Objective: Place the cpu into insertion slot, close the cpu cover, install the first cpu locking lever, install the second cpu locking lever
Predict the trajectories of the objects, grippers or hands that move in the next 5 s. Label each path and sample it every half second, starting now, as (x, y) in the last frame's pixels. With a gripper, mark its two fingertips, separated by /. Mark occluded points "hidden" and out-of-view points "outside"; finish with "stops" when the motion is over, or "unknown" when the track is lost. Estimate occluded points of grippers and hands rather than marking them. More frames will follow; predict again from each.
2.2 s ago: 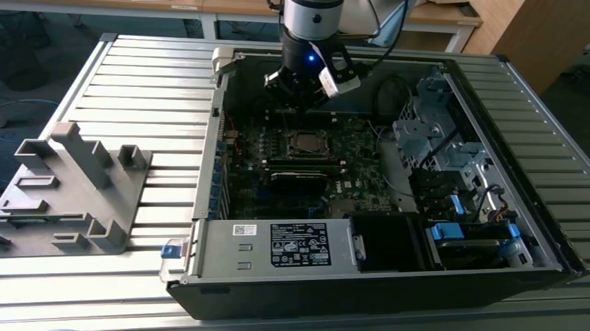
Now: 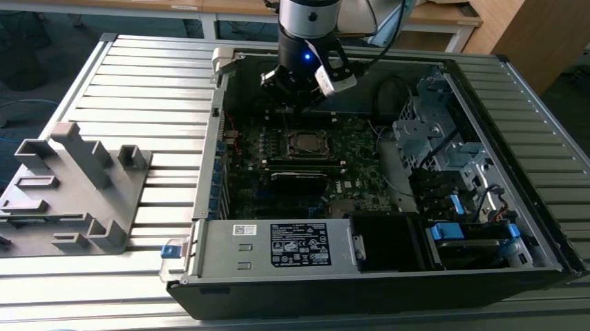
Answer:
gripper: (299, 123)/(299, 123) (299, 123)/(299, 123) (296, 123)/(296, 123) (290, 123)/(289, 123) (284, 124)/(284, 124) (281, 121)/(281, 121) (280, 120)/(280, 120) (280, 117)/(280, 117) (278, 117)/(278, 117) (277, 114)/(277, 114) (277, 112)/(277, 112)

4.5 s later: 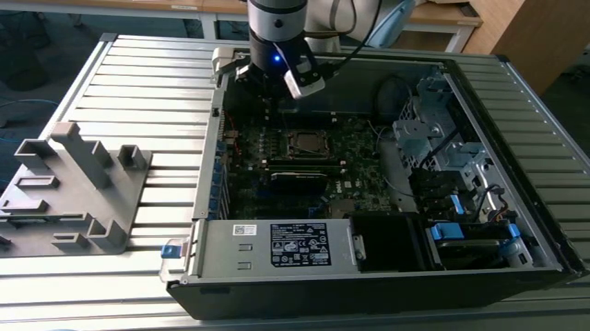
metal cpu locking lever: (285, 122) (285, 122) (285, 122) (285, 122) (285, 122) (287, 122) (292, 122) (296, 122) (301, 122) stops
gripper: (277, 114)/(277, 114) (277, 112)/(277, 112) (277, 113)/(276, 113) (276, 109)/(276, 109) (276, 110)/(276, 110) (278, 110)/(278, 110) (283, 110)/(283, 110) (290, 110)/(290, 110) (294, 110)/(294, 110) stops

